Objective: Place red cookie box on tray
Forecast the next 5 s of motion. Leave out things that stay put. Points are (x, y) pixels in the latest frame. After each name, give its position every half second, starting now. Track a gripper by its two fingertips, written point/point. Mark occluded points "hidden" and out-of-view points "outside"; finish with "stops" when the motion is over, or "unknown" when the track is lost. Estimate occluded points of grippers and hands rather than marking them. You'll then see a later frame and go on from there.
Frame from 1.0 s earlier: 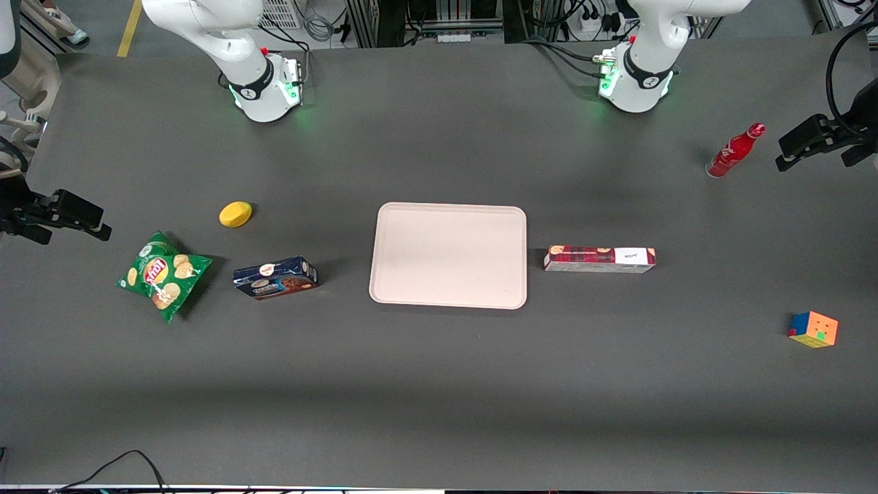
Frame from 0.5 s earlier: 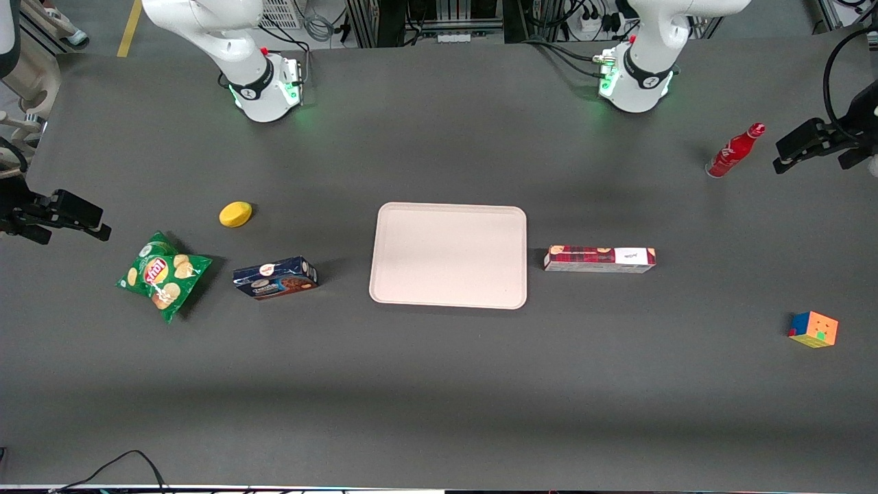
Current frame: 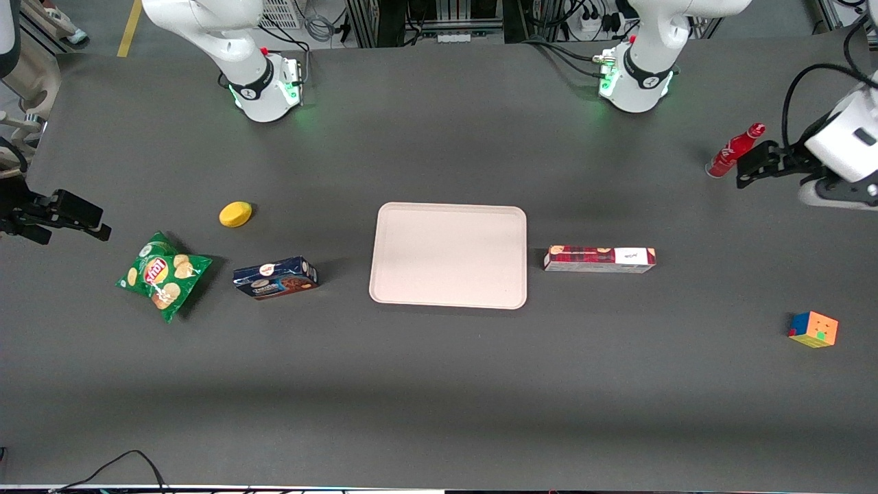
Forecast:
red cookie box: (599, 259) (599, 259) (599, 259) (599, 259) (599, 259) (599, 259) (599, 259) (602, 263) (607, 268) (594, 259) (541, 245)
gripper: (739, 184)/(798, 189) (710, 208)/(758, 239) (674, 221)/(696, 263) (631, 233)/(648, 271) (603, 240)/(615, 275) (589, 237)/(600, 271) (589, 245)/(597, 271) (593, 256)/(595, 265) (604, 263)/(608, 271) (584, 258)/(592, 263) (535, 246)/(545, 247)

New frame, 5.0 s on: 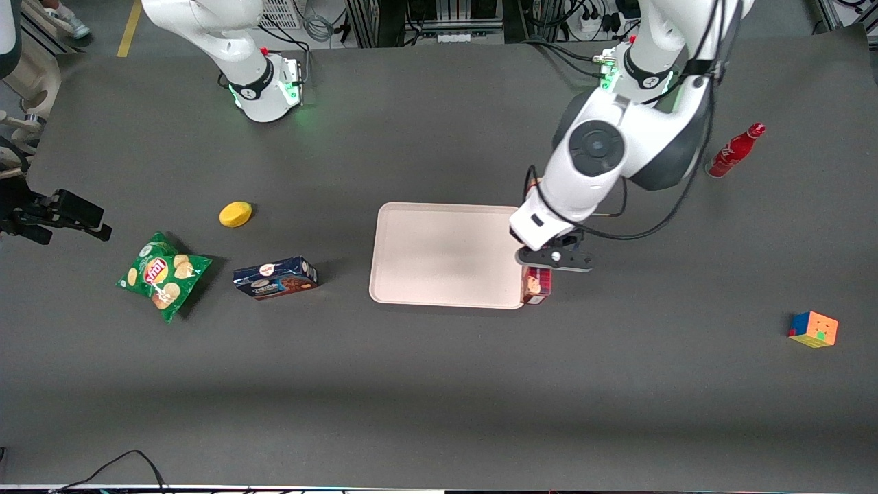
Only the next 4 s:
red cookie box: (536, 244) (522, 253) (509, 248) stops
gripper: (532, 246)/(542, 247) (518, 255)/(527, 256) (504, 248)/(513, 248) (503, 252)/(512, 252) (501, 252)/(516, 252) (491, 253)/(528, 253) (532, 264)/(576, 261) (658, 252)/(707, 247) (765, 208)/(827, 207)

